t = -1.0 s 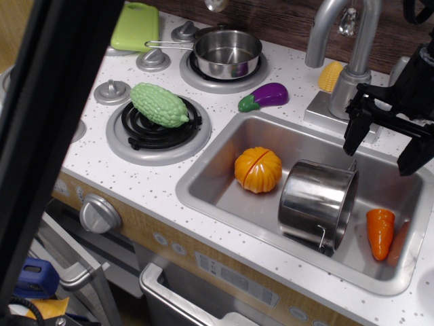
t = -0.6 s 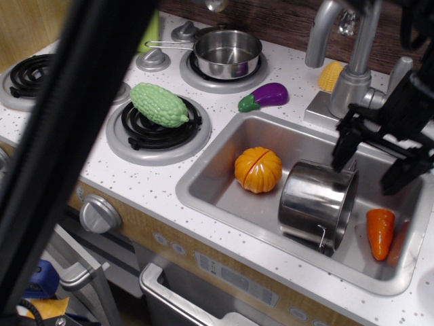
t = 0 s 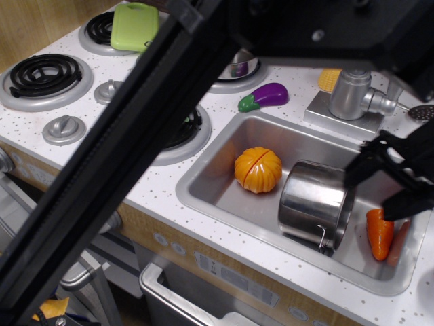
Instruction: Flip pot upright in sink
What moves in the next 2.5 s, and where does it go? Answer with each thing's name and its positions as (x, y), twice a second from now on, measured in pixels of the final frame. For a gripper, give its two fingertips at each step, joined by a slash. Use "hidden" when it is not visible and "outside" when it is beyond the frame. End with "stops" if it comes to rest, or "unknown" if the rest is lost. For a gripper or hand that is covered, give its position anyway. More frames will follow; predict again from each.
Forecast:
steel pot: (318, 205) (317, 206) (311, 203) (348, 220) (335, 220) (313, 215)
orange toy carrot: (380, 232) (380, 232) (380, 232) hidden hidden (372, 219)
black robot gripper: (347, 185)/(384, 215) (312, 188)/(341, 219) (290, 184)/(300, 192) (308, 204)/(320, 207) (300, 202)/(320, 211) (287, 194)/(325, 217)

